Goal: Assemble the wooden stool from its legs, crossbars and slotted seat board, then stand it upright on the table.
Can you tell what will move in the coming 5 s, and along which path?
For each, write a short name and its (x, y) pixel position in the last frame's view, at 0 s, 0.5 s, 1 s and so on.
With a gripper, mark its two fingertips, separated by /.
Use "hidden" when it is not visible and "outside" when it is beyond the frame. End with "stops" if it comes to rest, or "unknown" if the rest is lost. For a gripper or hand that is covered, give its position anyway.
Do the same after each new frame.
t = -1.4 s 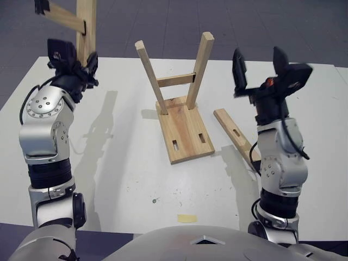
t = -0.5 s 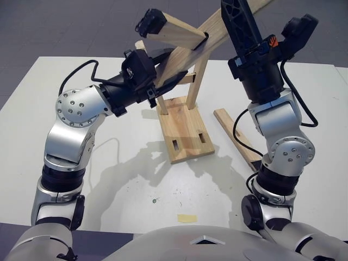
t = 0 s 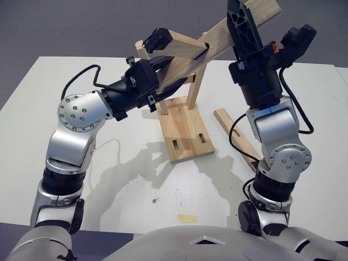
slotted wooden seat board: (184, 129) (184, 129) (184, 129) (184, 129) (183, 129) (184, 129) (193, 125) (194, 121) (190, 120) (188, 119) (188, 119)
wooden leg: (152, 78) (152, 78) (152, 78) (152, 78) (153, 77) (153, 78) (163, 74) (172, 68) (163, 71) (159, 69) (161, 68)
wooden leg: (200, 71) (200, 71) (200, 71) (200, 71) (201, 71) (201, 71) (209, 67) (217, 67) (207, 66) (204, 63) (206, 63)
wooden crossbar: (176, 80) (176, 80) (176, 80) (176, 80) (177, 79) (177, 80) (186, 76) (194, 73) (185, 73) (182, 71) (183, 70)
wooden leg: (215, 44) (230, 71) (245, 99) (249, 114) (245, 116) (245, 114) (236, 107) (237, 108) (229, 106) (228, 103) (227, 103)
wooden crossbar: (177, 44) (196, 70) (216, 97) (223, 113) (219, 116) (216, 116) (203, 118) (205, 114) (198, 115) (196, 114) (194, 113)
left gripper: (176, 55)/(188, 78) (150, 55)/(170, 81) (124, 55)/(152, 84) (120, 60)/(150, 89) (125, 65)/(153, 94) (127, 69)/(154, 97) (133, 72)/(158, 102) (136, 74)/(160, 104) (139, 72)/(161, 103) stops
right gripper: (231, 0)/(243, 8) (245, 36)/(256, 44) (260, 73)/(268, 81) (261, 93)/(269, 99) (256, 96)/(265, 102) (253, 94)/(263, 99) (232, 87)/(253, 93) (238, 88)/(255, 96) (227, 83)/(245, 88) (231, 53)/(253, 51) (266, 0)/(297, 0)

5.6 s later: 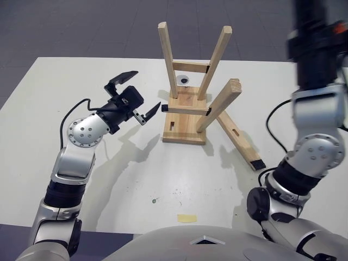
wooden leg: (219, 105) (218, 105) (219, 105) (219, 105) (219, 105) (219, 105) (219, 105) (219, 105) (220, 105) (218, 105) (212, 109)
wooden leg: (239, 139) (239, 139) (239, 139) (239, 138) (280, 43) (237, 23) (199, 32) (192, 36) (152, 18) (117, 37) (112, 63)
left gripper: (138, 71)/(161, 101) (85, 48)/(123, 66) (94, 60)/(129, 77) (97, 69)/(131, 84) (115, 20)/(145, 18) (127, 3)/(158, 0) (136, 0)/(161, 0) (138, 0)/(154, 0) (99, 0)/(112, 0) (82, 10)/(94, 9) (90, 22)/(101, 20)
right gripper: (299, 0)/(315, 0) (234, 130)/(257, 130) (233, 148)/(256, 142) (236, 148)/(252, 144) (268, 65)/(294, 60) (230, 51)/(257, 39) (198, 62)/(222, 46) (191, 67)/(216, 51) (252, 27)/(289, 20) (253, 37)/(292, 30) (220, 72)/(252, 60)

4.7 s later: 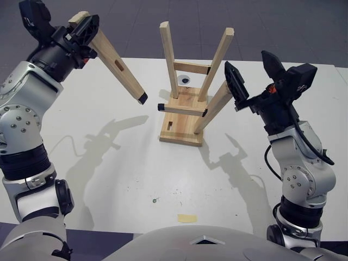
slotted wooden seat board: (185, 116) (183, 118) (181, 121) (178, 123) (178, 122) (178, 120) (178, 120) (178, 119) stops
wooden leg: (170, 61) (170, 62) (171, 63) (172, 65) (176, 63) (180, 62) (181, 62) (178, 62) (176, 62) (174, 62) (172, 62)
wooden leg: (216, 65) (216, 69) (216, 72) (216, 76) (219, 76) (222, 77) (223, 77) (220, 76) (219, 75) (218, 73) (217, 70)
wooden crossbar: (192, 67) (192, 70) (192, 73) (192, 76) (195, 75) (198, 74) (199, 74) (197, 74) (195, 73) (194, 72) (193, 71)
wooden leg: (215, 106) (210, 111) (204, 116) (198, 121) (196, 118) (194, 114) (193, 114) (194, 114) (196, 113) (199, 114) (205, 113)
wooden crossbar: (182, 110) (177, 113) (172, 115) (167, 118) (167, 113) (166, 108) (166, 106) (167, 108) (168, 109) (171, 111) (175, 113)
wooden leg: (110, 59) (114, 65) (117, 71) (121, 78) (129, 83) (136, 88) (140, 87) (143, 91) (143, 94) (144, 97) (146, 100)
left gripper: (87, 17)/(98, 15) (93, 26)/(103, 24) (99, 34)/(109, 33) (104, 42)/(114, 41) (113, 47)/(123, 47) (121, 52)/(132, 52) (129, 53)/(140, 53) (133, 60)/(144, 61) (134, 65)/(145, 65) (129, 28)/(147, 31) (139, 15)/(166, 23)
right gripper: (226, 61)/(263, 51) (216, 80)/(245, 67) (205, 98)/(227, 83) (194, 116)/(209, 99) (191, 109)/(207, 95) (189, 102)/(206, 92) (187, 103)/(203, 91) (184, 101)/(201, 90) (197, 68)/(215, 60) (211, 39)/(228, 38) (207, 49)/(226, 50)

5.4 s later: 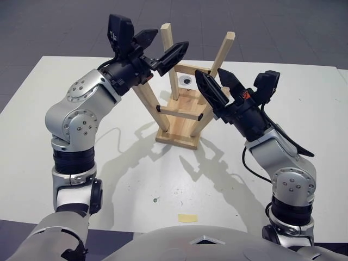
slotted wooden seat board: (183, 118) (176, 120) (169, 121) (165, 122) (168, 122) (179, 119) (188, 117) (189, 119) (189, 121) (188, 123) (185, 126)
wooden leg: (171, 63) (172, 62) (174, 63) (177, 66) (182, 66) (176, 67) (160, 69) (160, 71) (161, 73) (161, 77) (160, 86)
wooden leg: (216, 68) (214, 75) (211, 83) (206, 93) (210, 93) (218, 83) (222, 69) (223, 71) (224, 72) (224, 78) (220, 91)
wooden crossbar: (192, 70) (191, 73) (190, 78) (189, 84) (193, 84) (208, 85) (222, 88) (223, 90) (224, 92) (223, 95) (218, 98)
wooden leg: (210, 111) (186, 116) (162, 119) (138, 121) (143, 120) (152, 112) (155, 104) (156, 106) (156, 108) (157, 105) (158, 93)
wooden crossbar: (179, 113) (162, 111) (144, 108) (129, 102) (134, 101) (148, 95) (161, 88) (161, 90) (162, 92) (163, 94) (165, 97)
wooden leg: (149, 101) (137, 96) (125, 91) (117, 85) (122, 84) (170, 91) (232, 104) (234, 106) (236, 109) (234, 107) (228, 99)
left gripper: (158, 30)/(189, 42) (99, 18)/(131, 19) (50, 25)/(84, 19) (54, 88)/(89, 96) (90, 89)/(121, 100) (105, 75)/(136, 84) (121, 68)/(150, 76) (138, 87)/(158, 96) (155, 106)/(166, 116) (163, 115)/(169, 123) (159, 108)/(163, 111)
right gripper: (196, 70)/(219, 69) (188, 91)/(209, 86) (187, 110)/(206, 101) (203, 110)/(223, 102) (194, 86)/(219, 81) (202, 86)/(230, 86) (215, 98)/(243, 100) (212, 111)/(233, 109) (209, 124)/(223, 118) (210, 128)/(218, 121) (216, 119)/(222, 117)

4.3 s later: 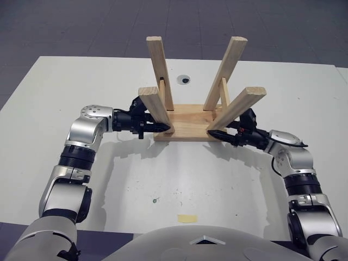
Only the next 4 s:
slotted wooden seat board: (190, 122) (186, 125) (183, 127) (180, 128) (181, 129) (183, 127) (189, 103) (177, 66) (167, 36)
wooden leg: (161, 74) (161, 83) (160, 91) (160, 96) (161, 96) (159, 98) (161, 97) (148, 77) (138, 62)
wooden leg: (225, 73) (221, 86) (218, 98) (215, 105) (216, 105) (216, 106) (219, 105) (201, 76) (186, 54)
wooden crossbar: (225, 94) (220, 97) (216, 100) (213, 102) (213, 102) (214, 102) (220, 96) (205, 78) (193, 65)
wooden leg: (157, 110) (158, 98) (159, 86) (159, 77) (160, 78) (157, 79) (161, 71) (151, 80) (144, 87)
wooden crossbar: (162, 94) (164, 96) (166, 98) (167, 99) (168, 100) (164, 100) (161, 89) (150, 81) (141, 74)
wooden leg: (237, 110) (231, 102) (225, 94) (221, 88) (221, 88) (221, 87) (227, 79) (212, 78) (199, 77)
left gripper: (165, 117)/(171, 128) (160, 111)/(165, 116) (156, 104)/(160, 104) (140, 92)/(145, 91) (134, 106)/(145, 120) (151, 119)/(155, 130) (145, 98)/(149, 103) (134, 69)/(137, 65) (125, 46)/(127, 34)
right gripper: (207, 132)/(216, 123) (213, 122)/(221, 119) (220, 113)/(225, 115) (227, 110)/(232, 111) (216, 140)/(225, 124) (208, 140)/(215, 132) (222, 119)/(226, 120) (235, 85)/(235, 96) (246, 59)/(243, 77)

